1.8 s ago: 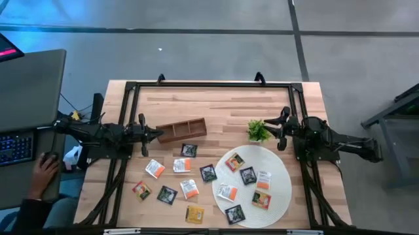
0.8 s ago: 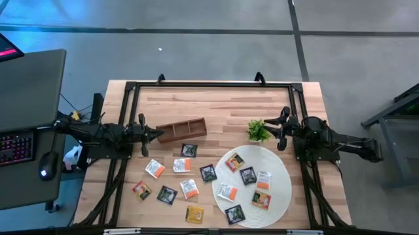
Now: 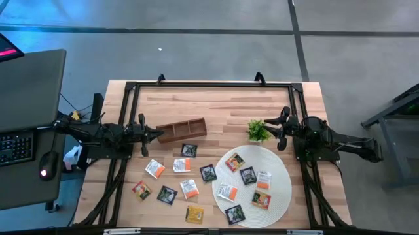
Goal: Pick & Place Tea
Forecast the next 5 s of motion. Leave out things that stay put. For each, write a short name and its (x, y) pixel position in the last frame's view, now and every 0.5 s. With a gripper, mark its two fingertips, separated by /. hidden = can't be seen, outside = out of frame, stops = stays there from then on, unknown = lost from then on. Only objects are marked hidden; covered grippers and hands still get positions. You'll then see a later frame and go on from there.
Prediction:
white and orange tea packet: (264, 180) (264, 180) (264, 180) (264, 180) (264, 180) (264, 180) (264, 180) (264, 180) (262, 182) (250, 173) (236, 162)
robot's left gripper: (164, 133)/(164, 133) (164, 133)/(164, 133) (164, 133)/(164, 133) (164, 132)/(164, 132) (163, 130)/(163, 130) (162, 126)/(162, 126) (156, 114)/(157, 121) (158, 111)/(161, 118) stops
robot's right gripper: (263, 126)/(263, 121) (263, 126)/(263, 121) (263, 126)/(263, 121) (263, 126)/(264, 121) (267, 120)/(267, 116) (272, 123)/(271, 117) (248, 151)/(247, 146) (259, 175)/(259, 170) (260, 177)/(261, 172) (259, 175)/(259, 174) (235, 156)/(235, 156)

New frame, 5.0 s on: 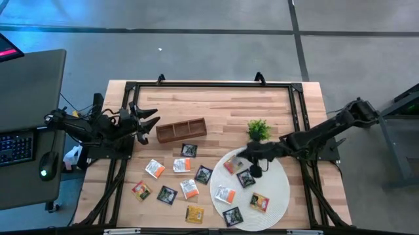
white and orange tea packet: (236, 162) (217, 138) hidden hidden hidden hidden (197, 125) stops
white and orange tea packet: (181, 165) (181, 165) (181, 165) (181, 165) (181, 165) (181, 165) (181, 165) (180, 165) (179, 165) (178, 155) (190, 132)
robot's left gripper: (158, 111)/(160, 118) (159, 112)/(160, 118) (160, 114)/(162, 120) (160, 114)/(162, 121) (162, 117)/(163, 124) (167, 145)/(169, 149) (172, 160)/(175, 163) (170, 164)/(173, 166) (171, 164)/(173, 165) (176, 156)/(176, 156) (184, 123)/(184, 123)
robot's right gripper: (235, 156)/(235, 156) (204, 122)/(204, 122) (199, 117)/(199, 117) (195, 123)/(194, 121) (194, 125)/(192, 118) (194, 159)/(190, 153) (190, 168)/(190, 167) (189, 166)/(189, 166) (188, 163)/(188, 163) (200, 149)/(200, 149) (221, 132)/(221, 132)

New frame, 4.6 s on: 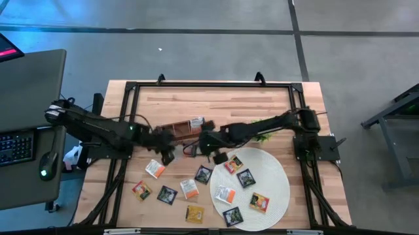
white and orange tea packet: (178, 151) (193, 127) (197, 124) (197, 125) (196, 125) (196, 125) (196, 125) (196, 125) (196, 125) (196, 125) hidden
white and orange tea packet: (225, 195) (225, 195) (225, 195) (225, 195) (225, 195) (225, 195) (225, 195) (224, 192) (212, 163) (196, 125) (196, 125)
robot's left gripper: (175, 147)/(175, 147) (186, 120)/(186, 120) (196, 115)/(196, 115) (192, 118)/(192, 118) (193, 115)/(194, 121) (188, 113)/(189, 118) (179, 133)/(179, 136) (176, 139)/(176, 142) (180, 139)/(181, 143) (183, 141)/(184, 145) (183, 141)/(184, 144)
robot's right gripper: (206, 144)/(206, 144) (220, 129)/(220, 129) (230, 120)/(230, 120) (229, 123)/(229, 123) (227, 130)/(227, 129) (220, 160)/(219, 152) (218, 196)/(214, 189) (219, 190)/(218, 186) (201, 143)/(201, 142) (196, 119)/(196, 119) (196, 119)/(196, 119)

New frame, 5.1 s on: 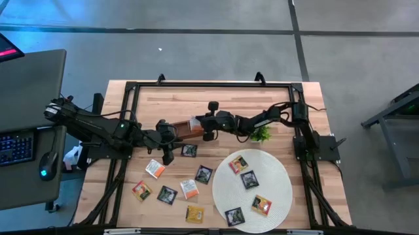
white and orange tea packet: (189, 189) (189, 189) (189, 189) (189, 188) (189, 184) (188, 140) (193, 125) hidden hidden (196, 127) (196, 127)
black tea packet: (204, 174) (204, 174) hidden (204, 174) (204, 174) (211, 164) stops
robot's left gripper: (183, 141)/(184, 144) (183, 142)/(184, 146) (174, 154)/(175, 158) (168, 160)/(169, 164) (167, 162)/(168, 166) (167, 161)/(168, 165) (167, 161)/(168, 164) (167, 161)/(168, 164) (167, 161)/(168, 165) (157, 171)/(158, 175) (147, 162)/(153, 167)
robot's right gripper: (195, 118)/(195, 118) (192, 121)/(193, 116) (191, 171)/(190, 165) (185, 188)/(183, 182) (189, 180)/(188, 178) (187, 134)/(187, 133) (192, 119)/(192, 119) (191, 123)/(191, 123) (189, 125)/(187, 120) (174, 175)/(172, 169) (169, 175)/(169, 174)

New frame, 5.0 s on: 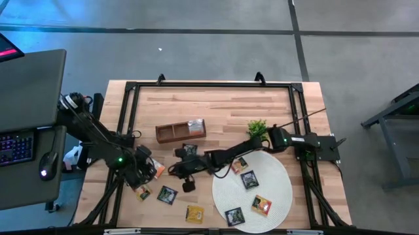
white and orange tea packet: (155, 168) (154, 167) (169, 153) (185, 138) (195, 128) (196, 127) (196, 127) hidden (195, 126) stops
robot's left gripper: (147, 162)/(153, 167) (149, 164)/(151, 165) (159, 157)/(160, 158) (176, 131)/(176, 131) (190, 121)/(190, 121) (190, 123)/(191, 125) (196, 119)/(197, 124) (196, 116)/(198, 122) (178, 125)/(180, 132) (174, 123)/(176, 130) (175, 129)/(176, 136)
robot's right gripper: (169, 175)/(169, 174) (171, 170)/(171, 170) (198, 140)/(198, 140) (218, 140)/(218, 140) (223, 145)/(223, 145) (223, 145)/(223, 145) (223, 142)/(223, 142) (210, 135)/(210, 135) (192, 128)/(192, 128) (194, 132)/(194, 132) (213, 147)/(213, 147)

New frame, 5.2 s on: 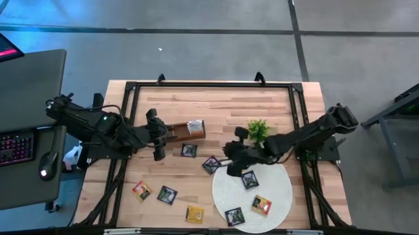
red and yellow tea packet: hidden (238, 164) (239, 164) (236, 166) (233, 167) (230, 168) hidden (226, 166) (203, 148) (181, 130) (180, 127)
robot's left gripper: (176, 129)/(178, 135) (181, 133)/(183, 139) (182, 133)/(184, 139) (183, 133)/(185, 139) (180, 132)/(182, 139) (178, 133)/(179, 139) (166, 136)/(169, 141) stops
robot's right gripper: (223, 149)/(223, 148) (237, 159)/(239, 154) (239, 163)/(242, 158) (236, 161)/(236, 161) (212, 151)/(212, 151) (226, 166)/(226, 160) (231, 168)/(232, 161) (231, 166)/(231, 164) (200, 146)/(200, 145) (183, 126)/(183, 126) (184, 125)/(183, 122)

